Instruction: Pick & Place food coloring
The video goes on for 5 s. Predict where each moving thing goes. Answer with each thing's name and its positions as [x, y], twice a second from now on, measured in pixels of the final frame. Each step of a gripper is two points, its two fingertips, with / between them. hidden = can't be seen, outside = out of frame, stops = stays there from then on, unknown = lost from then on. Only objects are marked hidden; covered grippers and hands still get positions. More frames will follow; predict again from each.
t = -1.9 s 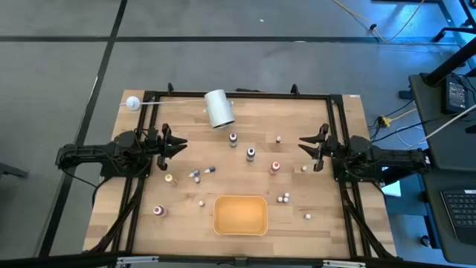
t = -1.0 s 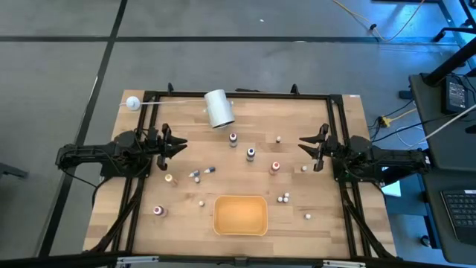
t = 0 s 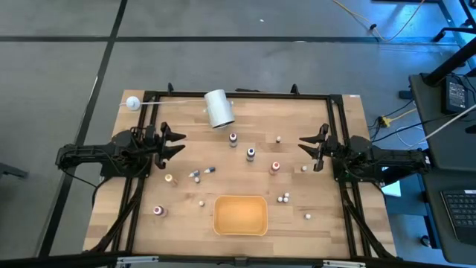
yellow food coloring bottle: [171, 181] [171, 181] [171, 181] [171, 181] hidden hidden hidden hidden [215, 185] hidden hidden
robot's left gripper: [186, 137]/[185, 146] [184, 132]/[183, 140] [191, 146]/[193, 154] [179, 164]/[184, 171] [171, 170]/[177, 177] [167, 176]/[173, 183] [168, 177]/[172, 182] [179, 176]/[181, 181] [210, 180]/[211, 186] [221, 196]/[221, 202] [223, 198]/[223, 204]

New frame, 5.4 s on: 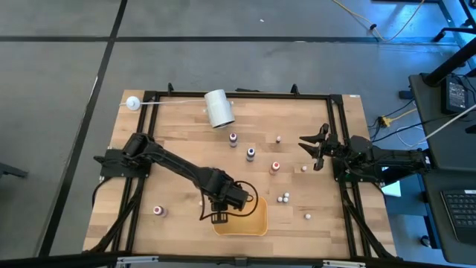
robot's left gripper: [221, 198]/[221, 204] [221, 198]/[222, 205] [220, 201]/[220, 208] [206, 192]/[206, 200] [196, 200]/[196, 208] [194, 205]/[193, 213] [197, 201]/[197, 210] [210, 208]/[211, 217] [216, 201]/[216, 216] [199, 197]/[202, 211] [175, 199]/[184, 209]

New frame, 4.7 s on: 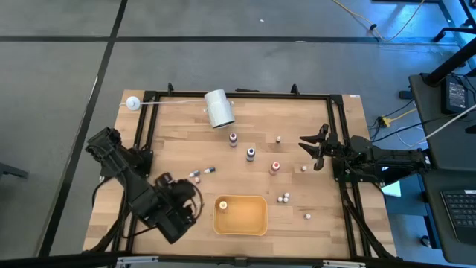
robot's left gripper: [183, 193]/[190, 205] [170, 198]/[179, 207] [161, 193]/[171, 200] [160, 197]/[170, 203] [160, 202]/[169, 208] [159, 202]/[169, 208] [156, 204]/[165, 211] [157, 203]/[166, 211] [155, 206]/[164, 214] stops

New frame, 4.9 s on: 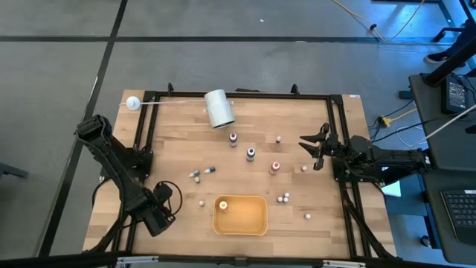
purple food coloring bottle: hidden hidden hidden [196, 208] [222, 213] [231, 217] hidden hidden hidden hidden hidden
robot's left gripper: [155, 206]/[163, 214] [153, 207]/[161, 215] [155, 209]/[159, 213] [170, 209]/[174, 213] [213, 209]/[215, 214] [223, 212]/[224, 218] [217, 215]/[219, 221] stops

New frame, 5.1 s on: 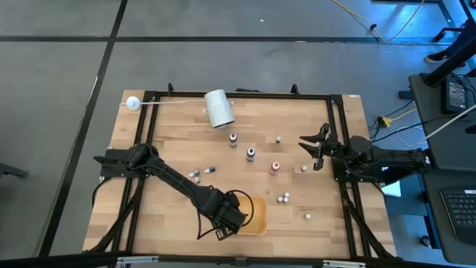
robot's left gripper: [217, 212]/[220, 218] [216, 211]/[220, 219] [222, 197]/[225, 206] [225, 177]/[228, 186] [216, 166]/[218, 174] [205, 153]/[209, 161] [209, 162]/[211, 171] [201, 162]/[200, 170] [200, 156]/[199, 164] stops
robot's right gripper: [299, 143]/[300, 137] [299, 143]/[300, 137] [299, 143]/[300, 137] [298, 145]/[299, 139] [298, 145]/[299, 140] [298, 149]/[299, 142] [300, 153]/[300, 139] [299, 159]/[298, 143] [300, 188]/[300, 174] [309, 217]/[309, 207] [307, 221]/[307, 210]

